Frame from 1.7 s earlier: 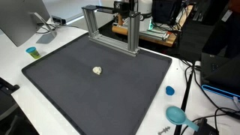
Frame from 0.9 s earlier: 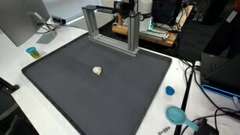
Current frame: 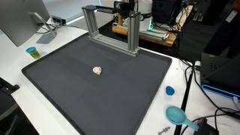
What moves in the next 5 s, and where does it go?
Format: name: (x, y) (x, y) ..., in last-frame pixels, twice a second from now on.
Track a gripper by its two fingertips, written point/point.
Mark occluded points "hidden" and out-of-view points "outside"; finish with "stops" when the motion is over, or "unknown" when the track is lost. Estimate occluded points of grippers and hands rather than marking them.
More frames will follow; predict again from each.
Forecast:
gripper: outside outside outside outside outside/(123, 2) (113, 2)/(124, 3) (113, 3)/(124, 4) (116, 4)/(124, 5) (117, 4)/(124, 6) (117, 4)/(126, 6) (117, 4)/(123, 5)

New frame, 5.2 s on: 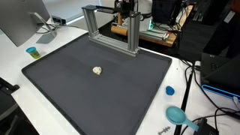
wooden roller with black grip block: (120, 19) (114, 17) (101, 20) (101, 23) (103, 33) (93, 50) (92, 56) (92, 56) (94, 57) (94, 60) (92, 61)
gripper: (117, 4)/(123, 5) outside outside (96, 0)/(104, 1) (98, 18)/(105, 20) (84, 40)/(90, 43) (85, 42)/(91, 45) (85, 43)/(91, 46) (88, 44)/(94, 47) (88, 47)/(94, 51) (86, 48)/(92, 51)

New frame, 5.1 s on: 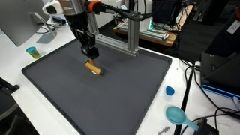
wooden roller with black grip block: (92, 61) (92, 60) (93, 59) (99, 55) (94, 54) (93, 57) (92, 60) (90, 64) (87, 67) (78, 66) (81, 45)
gripper: (86, 48)/(91, 51) (86, 47)/(91, 51) (87, 46)/(92, 50) (91, 45)/(96, 49) (87, 43)/(92, 46) (88, 44)/(93, 48) (84, 49)/(90, 53) (82, 52)/(87, 56) (77, 54)/(82, 58) (69, 58)/(74, 62) (66, 28)/(75, 29)

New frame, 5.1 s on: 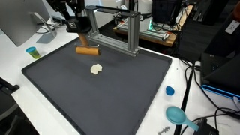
wooden roller with black grip block: (83, 36) (89, 36) (90, 36) (92, 36) (91, 43) (94, 49) (95, 53) (94, 57) stops
gripper: (70, 23)/(80, 23) (78, 24)/(88, 23) (76, 22)/(86, 19) (82, 27)/(90, 24) (82, 35)/(90, 32) (91, 36)/(98, 33) (88, 43)/(95, 40) (89, 47)/(96, 44) (92, 50)/(98, 46) stops

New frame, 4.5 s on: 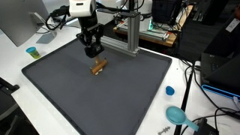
wooden roller with black grip block: (97, 59) (95, 58) (93, 58) (91, 55) (88, 48) (85, 41) (92, 29) (105, 20) (110, 18) (113, 17) (116, 16)
gripper: (92, 50)/(98, 46) (92, 50)/(98, 46) (88, 49)/(95, 46) (87, 50)/(94, 46) (83, 51)/(90, 48) (76, 43)/(84, 41) (83, 12)/(92, 12) (101, 5)/(109, 5) (105, 4)/(114, 4) (111, 0)/(118, 1) (110, 2)/(116, 3)

